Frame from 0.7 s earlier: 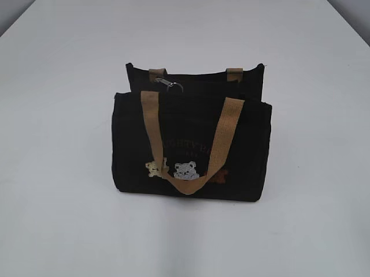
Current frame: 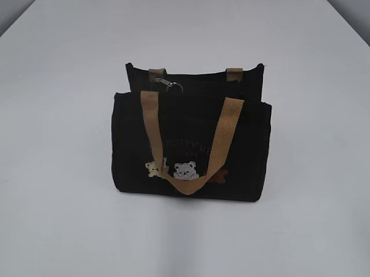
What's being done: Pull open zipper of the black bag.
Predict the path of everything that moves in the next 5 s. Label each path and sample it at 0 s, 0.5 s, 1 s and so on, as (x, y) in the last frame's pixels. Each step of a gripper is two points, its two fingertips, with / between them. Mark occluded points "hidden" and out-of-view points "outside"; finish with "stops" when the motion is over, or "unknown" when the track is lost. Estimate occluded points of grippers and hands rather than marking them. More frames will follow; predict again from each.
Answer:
black tote bag with tan straps: (191, 134) (191, 134) (191, 134) (191, 134) (191, 134) (191, 134) (191, 134) (192, 134) (187, 133) (184, 133) (184, 133)
metal zipper pull with ring: (169, 85) (169, 85) (169, 85) (169, 85) (169, 83) (169, 83) (169, 83) (205, 83) (235, 86) (236, 92) (236, 95)
robot's left gripper: outside outside (82, 98)/(92, 114) (128, 119)/(132, 138) (135, 122)/(136, 125) (135, 122)/(136, 125) (135, 122)/(136, 125) (138, 121)/(139, 124) (135, 122)/(136, 125) (93, 91)/(109, 98) outside
robot's right gripper: outside outside outside outside (268, 84)/(276, 72) (175, 77)/(179, 65) (175, 83)/(175, 82) (198, 78)/(198, 78) (268, 82)/(268, 82) (296, 109)/(312, 107) outside

